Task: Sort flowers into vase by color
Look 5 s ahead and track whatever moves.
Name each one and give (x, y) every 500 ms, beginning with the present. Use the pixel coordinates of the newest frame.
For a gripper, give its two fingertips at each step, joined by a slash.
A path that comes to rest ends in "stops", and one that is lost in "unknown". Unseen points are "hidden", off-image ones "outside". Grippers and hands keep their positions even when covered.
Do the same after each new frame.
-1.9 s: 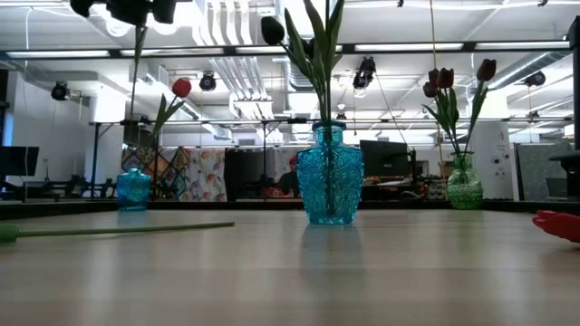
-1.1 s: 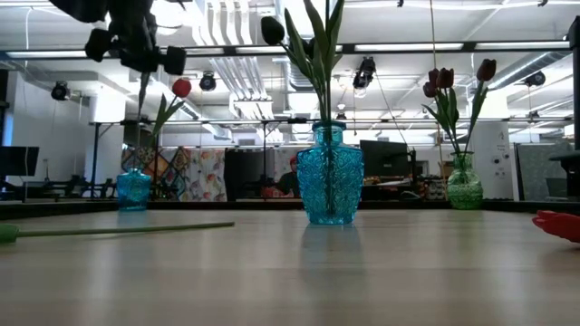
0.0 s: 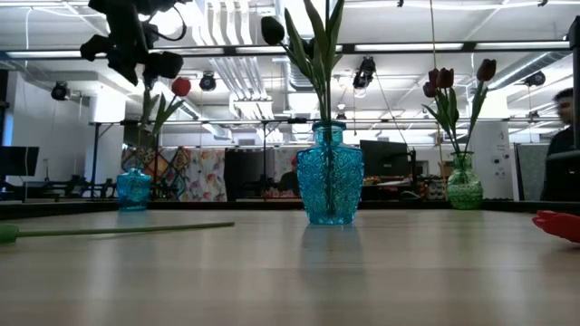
red tulip with green stem: (63, 233) (63, 233) (63, 233) (63, 233) (63, 233) (63, 233) (63, 233) (63, 233) (21, 154) hidden hidden
robot's left gripper: (138, 85)/(150, 87) (136, 88)/(148, 92) (121, 66)/(132, 63) (137, 27)/(141, 7) (130, 64)/(144, 43) outside outside outside outside outside outside

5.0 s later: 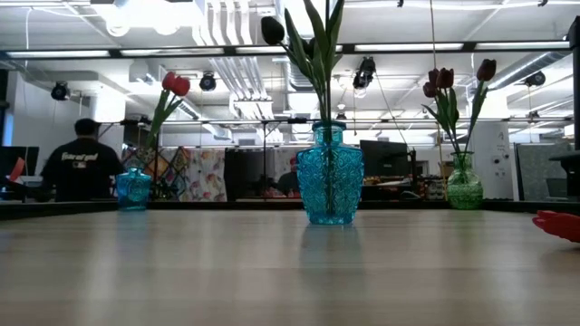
red tulip with green stem: hidden hidden hidden hidden (167, 94) (165, 99) (161, 107) (157, 114) (156, 118) (155, 121) (153, 123)
robot's left gripper: outside outside outside outside (196, 54)/(196, 54) (183, 48)/(183, 48) (178, 59)/(178, 59) (176, 71)/(174, 71) (168, 86)/(159, 77) (162, 96)/(152, 81) (164, 95)/(162, 78)

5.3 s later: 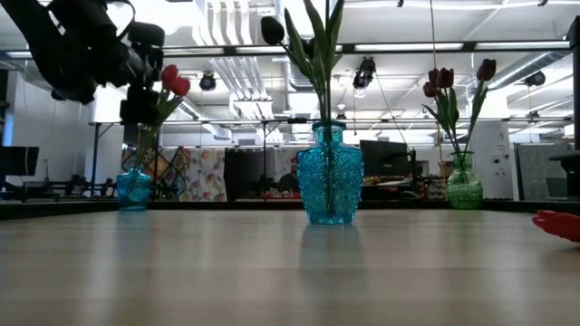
robot's left gripper: (157, 89)/(158, 72) (156, 71)/(168, 60) (152, 61)/(169, 57) (145, 36)/(157, 26) outside outside outside outside outside outside outside
robot's right gripper: outside outside outside outside outside outside outside (559, 191)/(560, 191) outside outside outside

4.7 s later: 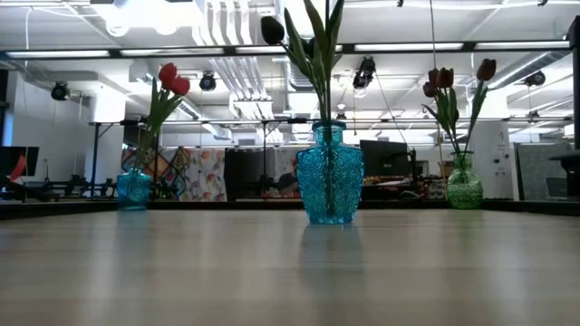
red tulip with green stem: hidden hidden hidden (156, 20) (130, 11) (119, 69) (118, 74) (119, 80) (122, 86) stops
robot's left gripper: outside outside outside outside outside (119, 50)/(119, 50) (103, 56)/(103, 56) (112, 49)/(112, 49) (120, 58)/(120, 58) (121, 67)/(121, 67) (117, 56)/(117, 56)

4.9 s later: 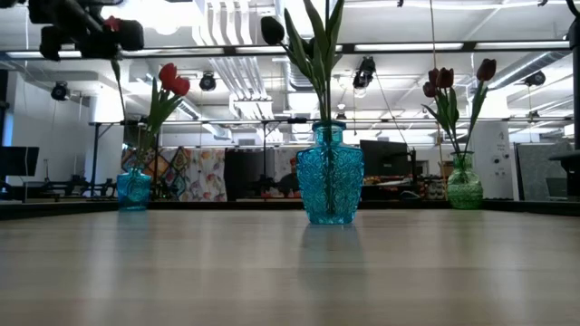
red tulip with green stem: (120, 86) (122, 95) (127, 114) (126, 120) stops
robot's left gripper: (118, 60)/(118, 60) (123, 67)/(123, 67) (128, 87)/(128, 87) (128, 98)/(139, 97) (119, 95)/(138, 95) (109, 97)/(136, 96) (92, 90)/(124, 85) (86, 102)/(116, 84) (131, 86)/(138, 46) (162, 45)/(152, 3) (168, 23)/outside

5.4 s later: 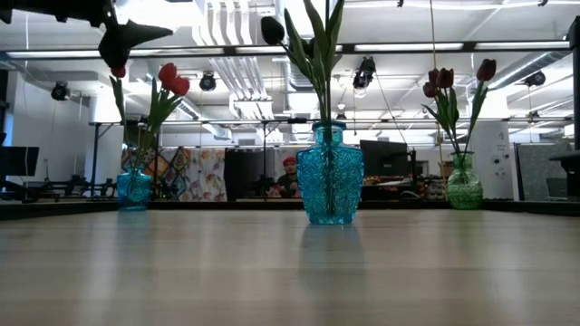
robot's left gripper: (171, 30)/outside (176, 70)/(174, 42) (176, 70)/(163, 48) (169, 97)/(158, 83) (158, 114)/(137, 103) (150, 95)/(126, 86) (144, 77)/(116, 79) (151, 92)/(127, 85) (152, 101)/(128, 92) stops
robot's right gripper: outside outside outside (464, 23)/(463, 23) (465, 59)/(464, 60) (464, 67)/(463, 67) (464, 68)/(463, 69) (464, 68)/(463, 69) (464, 68)/(463, 69) (464, 69)/(463, 69) (466, 62)/(466, 63)

